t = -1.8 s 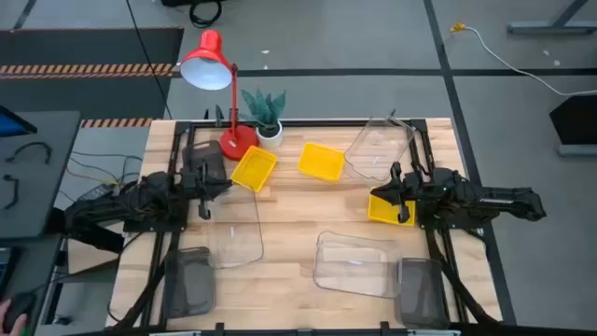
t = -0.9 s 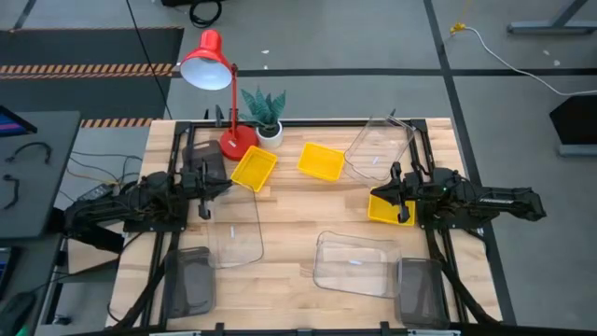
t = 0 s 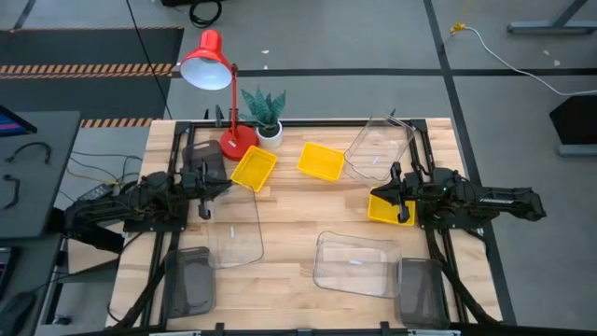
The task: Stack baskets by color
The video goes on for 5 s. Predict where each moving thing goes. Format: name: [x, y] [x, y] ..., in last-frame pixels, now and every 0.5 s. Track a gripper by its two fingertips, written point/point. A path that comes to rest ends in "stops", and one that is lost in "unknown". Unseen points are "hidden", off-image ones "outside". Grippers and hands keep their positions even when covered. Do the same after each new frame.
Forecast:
yellow plastic basket: [321, 161] [321, 161] [321, 161] [321, 161] [321, 161] [321, 161] [321, 162] [314, 150] [306, 139] stops
robot's left gripper: [232, 183]/[232, 185] [228, 177]/[228, 179] [236, 181]/[236, 182] [252, 174]/[252, 176] [279, 169]/[281, 176] [307, 158]/[307, 168] [318, 172]/[317, 181] [305, 162]/[305, 163] [301, 146]/[303, 148] [296, 151]/[297, 161] [304, 144]/[305, 152]

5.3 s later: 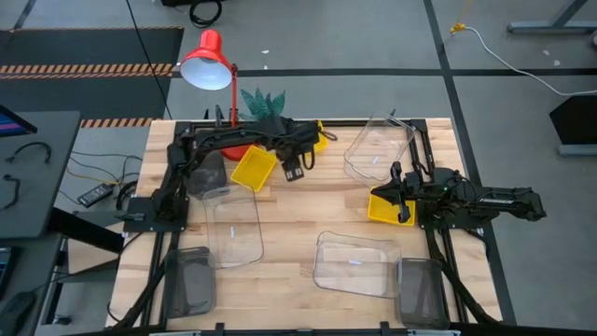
robot's left gripper: [287, 158]/[290, 165] [292, 177]/[295, 186] [341, 174]/[342, 182] [350, 176]/[350, 176] [346, 145]/[346, 145] [356, 163]/[357, 174] [339, 159]/[340, 168] [308, 169]/[309, 176] [302, 165]/[304, 172] stops
robot's right gripper: [370, 192]/[370, 190] [371, 191]/[370, 190] [371, 191]/[370, 190] [370, 192]/[370, 190] [370, 192]/[370, 190] [370, 192]/[370, 190] [370, 192]/[370, 190] [372, 189]/[372, 187] [379, 158]/[380, 158] [366, 157]/[366, 157] [388, 170]/[386, 163]

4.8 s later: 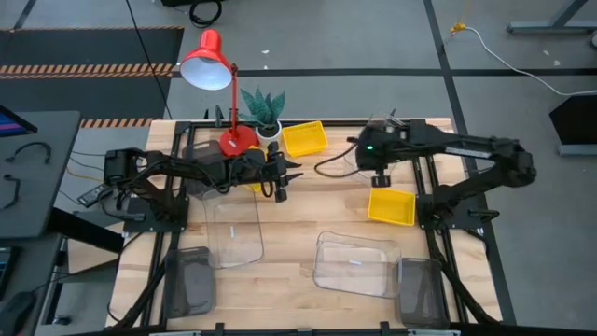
yellow plastic basket: [304, 138] [304, 138] [304, 138] [304, 138] [304, 138] [304, 138] [305, 137] [308, 136] [312, 135] stops
clear plastic bin: [379, 149] [377, 150] [372, 147] [372, 136] [370, 135] [369, 137] stops
robot's left gripper: [302, 166]/[303, 173] [301, 168]/[302, 175] [301, 168]/[302, 175] [301, 168]/[302, 175] [299, 164]/[301, 170] [286, 152]/[289, 159] [280, 152]/[283, 158] [278, 154]/[281, 161] [279, 160]/[282, 166] [275, 166]/[278, 172] [279, 200]/[281, 207]
robot's right gripper: [367, 162]/[367, 159] [393, 174]/[389, 167] [369, 163]/[369, 162] [354, 155]/[353, 154] [343, 139]/[344, 130] [314, 154]/[315, 145] [301, 152]/[301, 144] [309, 150]/[309, 149] [312, 148]/[312, 145] [306, 169]/[306, 165] [317, 217]/[317, 213]

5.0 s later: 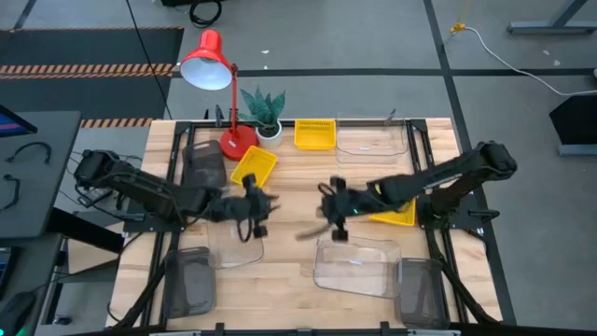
clear plastic bin: [357, 265] [357, 265] [357, 265] [357, 265] [353, 264] [336, 261] [334, 261] [334, 261] [332, 261] stops
dark grey plastic basket: [422, 292] [422, 292] [422, 292] [422, 292] [421, 290] [413, 270] [394, 227] [401, 224] [409, 256] [405, 274] [401, 278]
robot's left gripper: [279, 200]/[281, 207] [279, 230]/[279, 239] [266, 222]/[268, 231] [267, 218]/[269, 226] stops
robot's right gripper: [317, 217]/[317, 213] [340, 262]/[340, 260] [368, 291]/[368, 291] [404, 322]/[406, 320] [399, 301]/[405, 297] [415, 293]/[415, 293] [389, 249]/[390, 249] [386, 246]/[386, 246] [399, 290]/[399, 290] [385, 292]/[388, 289] [380, 213]/[386, 208]

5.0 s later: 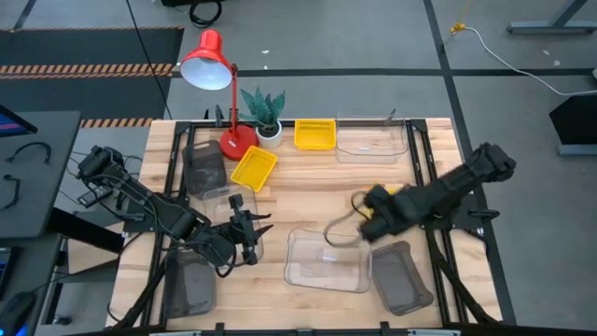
yellow plastic basket: [392, 206] [390, 205] [339, 192] [294, 197] [288, 198] [285, 199] [285, 199] [285, 199] [285, 199] [281, 192] [279, 190]
clear plastic bin: [328, 260] [328, 260] [328, 260] [328, 260] [328, 260] [328, 260] [328, 260] [328, 260] [331, 254] [320, 243] [315, 242]
dark grey plastic basket: [401, 278] [401, 278] [401, 278] [401, 278] [401, 278] [401, 278] [401, 278] [401, 278] [397, 275] [398, 257] [396, 223]
robot's left gripper: [271, 216]/[273, 224] [268, 215]/[271, 224] [268, 215]/[270, 223] [267, 216]/[270, 224] [261, 219]/[263, 227] [263, 211]/[266, 219] [268, 204]/[271, 212] [268, 205]/[271, 213] [268, 205]/[271, 213] [264, 206]/[267, 214] [251, 195]/[256, 201]
robot's right gripper: [380, 213]/[386, 208] [367, 202]/[376, 197] [320, 202]/[321, 201] [280, 215]/[281, 214] [300, 226]/[301, 217] [379, 268]/[379, 258] [391, 263]/[390, 251] [390, 250]/[388, 240] [401, 246]/[401, 245] [424, 243]/[425, 243] [430, 225]/[430, 225]

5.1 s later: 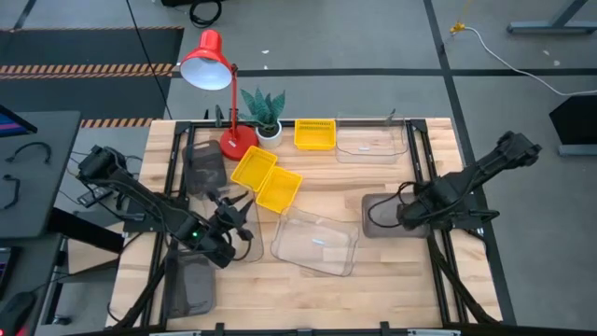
yellow plastic basket: [279, 189] [279, 189] [279, 189] [279, 189] [279, 188] [279, 187] [281, 181] [284, 175] stops
clear plastic bin: [315, 242] [315, 242] [314, 242] [313, 242] [311, 242] [311, 238] [315, 226] [317, 217] stops
dark grey plastic basket: [396, 216] [392, 216] [389, 216] [389, 217] [390, 215] [397, 212] [403, 212] [402, 207] stops
robot's left gripper: [249, 193]/[253, 199] [244, 190]/[250, 196] [245, 191]/[250, 196] [246, 191]/[251, 196] [246, 191]/[251, 196] [246, 191]/[251, 196] [246, 191]/[251, 197] [246, 192]/[251, 197] [247, 192]/[252, 197] [252, 197]/[256, 203] [265, 197]/[269, 203]
robot's right gripper: [428, 221]/[428, 221] [415, 229]/[417, 229] [409, 229]/[418, 225] [381, 245]/[385, 235] [385, 244]/[389, 235] [382, 232]/[382, 232] [380, 225]/[380, 225] [383, 212]/[385, 211] [374, 205]/[382, 204] [339, 196]/[343, 192] [314, 244]/[314, 236]

